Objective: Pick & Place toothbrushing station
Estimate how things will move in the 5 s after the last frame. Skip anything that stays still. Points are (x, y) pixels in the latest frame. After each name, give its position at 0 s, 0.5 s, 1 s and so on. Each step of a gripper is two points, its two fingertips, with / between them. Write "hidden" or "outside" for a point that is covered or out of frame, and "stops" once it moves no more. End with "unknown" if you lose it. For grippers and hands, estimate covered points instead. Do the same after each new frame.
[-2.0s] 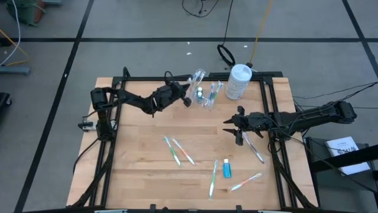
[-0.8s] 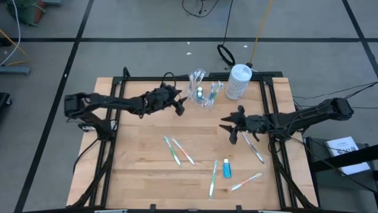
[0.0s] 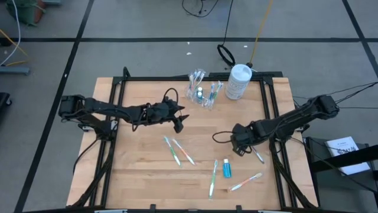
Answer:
blue and white toothbrush: (253, 148) (253, 148) hidden (209, 99) (209, 97) (209, 93) stops
robot's left gripper: (185, 108)/(189, 115) (186, 114)/(189, 122) (185, 116)/(189, 124) (185, 117)/(188, 125) (184, 119)/(187, 127) (182, 123)/(184, 131) (182, 123)/(185, 131) (183, 122)/(186, 131) stops
robot's right gripper: (241, 142)/(243, 138) (246, 141)/(248, 138) (239, 139)/(240, 139) (206, 108)/(206, 108) (204, 87)/(204, 86) (207, 89)/(207, 88) (208, 94)/(209, 93) (207, 95)/(210, 93) (209, 101)/(214, 96) (215, 121)/(219, 116) (222, 146)/(225, 142)

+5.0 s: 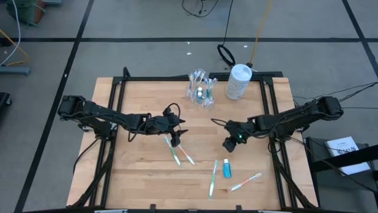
small blue mouthwash bottle: (227, 169) (227, 169) (227, 169) (228, 169) (219, 165) (204, 143) (200, 135) (199, 132) (198, 126) (198, 111) (198, 97)
robot's left gripper: (185, 122)/(188, 130) (186, 121)/(189, 130) (187, 121)/(189, 130) (187, 121)/(189, 130) (187, 121)/(189, 130) (188, 121)/(191, 129) (196, 128)/(199, 135) (198, 125)/(201, 131) (199, 127)/(200, 129) (198, 121)/(200, 123) (199, 91)/(202, 93)
robot's right gripper: (222, 146)/(225, 142) (227, 158)/(230, 155) (224, 164)/(228, 161) (224, 162)/(227, 160) (214, 160)/(215, 158) (199, 136)/(200, 133) (197, 129)/(198, 125) (197, 129)/(197, 125) (197, 128)/(198, 124) (204, 125)/(204, 122) (212, 122)/(212, 118)

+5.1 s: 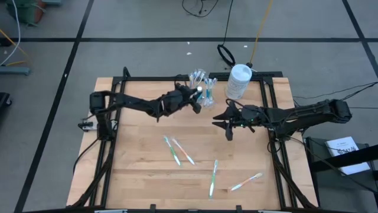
small blue mouthwash bottle: (198, 94) (196, 92) (194, 88) (194, 92) (194, 93) (194, 95) stops
green and white toothbrush: (172, 151) (172, 151) (172, 151) (172, 151) (172, 151) (172, 151) (172, 151) (172, 151) (173, 150) (171, 147) (173, 131)
robot's left gripper: (199, 90)/(201, 92) (196, 85)/(199, 87) (194, 84)/(197, 86) (195, 88)/(197, 90) (194, 89)/(197, 91) (193, 88)/(198, 92) (188, 96)/(192, 102) (173, 138)/(177, 142) (165, 145)/(171, 147) (165, 138)/(171, 140) (168, 131)/(168, 131)

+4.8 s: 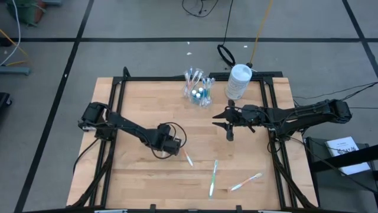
green and white toothbrush: (168, 144) (180, 113) (189, 86) (191, 76) (190, 82) stops
robot's left gripper: (167, 136)/(168, 137) (170, 105)/(170, 105) (186, 73)/(186, 73) (192, 73)/(192, 73) (193, 82)/(193, 82) (189, 84)/(190, 86) (181, 86)/(186, 90) (178, 109)/(181, 113) (180, 114)/(182, 118) stops
robot's right gripper: (212, 122)/(213, 118) (212, 122)/(212, 117) (212, 122)/(212, 117) (212, 122)/(213, 118) (212, 122)/(213, 118) (212, 122)/(213, 118) (211, 120)/(211, 115) (210, 140)/(211, 137) (219, 170)/(221, 167) (215, 175)/(217, 174) (213, 165)/(214, 164)

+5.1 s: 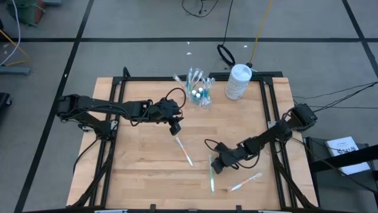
green and white toothbrush: (211, 175) (209, 153) (209, 117) (210, 88) (209, 91) stops
orange and white toothbrush: (185, 151) (185, 151) (185, 151) (185, 151) (185, 151) (185, 151) (185, 151) (185, 151) (184, 151) (181, 146) (184, 120)
robot's left gripper: (181, 113)/(183, 118) (181, 113)/(183, 117) (178, 111)/(180, 117) (179, 111)/(180, 116) (178, 111)/(180, 116) (178, 111)/(180, 116) (178, 113)/(180, 118) (177, 133)/(181, 136) (179, 144)/(183, 145) (180, 140)/(182, 141) (186, 124)/(186, 124)
robot's right gripper: (212, 163)/(213, 163) (207, 147)/(207, 147) (213, 93)/(213, 93) (213, 82)/(213, 82) (210, 88)/(210, 88) (214, 94)/(214, 94) (216, 100)/(219, 96) (221, 110)/(224, 107) (220, 113)/(223, 109) (219, 117)/(221, 113) (219, 117)/(221, 113)

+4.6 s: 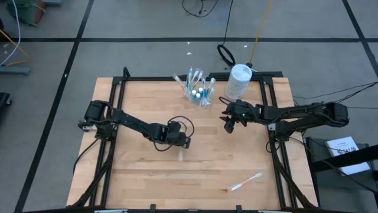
orange and white toothbrush: (181, 146) (184, 114) (188, 82) (189, 78) (189, 80) (190, 83) stops
robot's left gripper: (180, 138)/(182, 139) (187, 113)/(187, 113) (189, 75)/(189, 75) (187, 73)/(187, 73) (191, 83)/(191, 83) (191, 83)/(192, 84) (188, 82)/(193, 86) (183, 97)/(187, 103) (185, 108)/(188, 115) stops
robot's right gripper: (219, 117)/(221, 113) (219, 117)/(221, 113) (219, 117)/(221, 113) (219, 117)/(221, 113) (219, 117)/(221, 113) (219, 117)/(221, 113) (218, 118)/(221, 116) (220, 143)/(222, 140) (241, 180)/(244, 181) (245, 189)/(250, 189) (249, 183)/(254, 183)

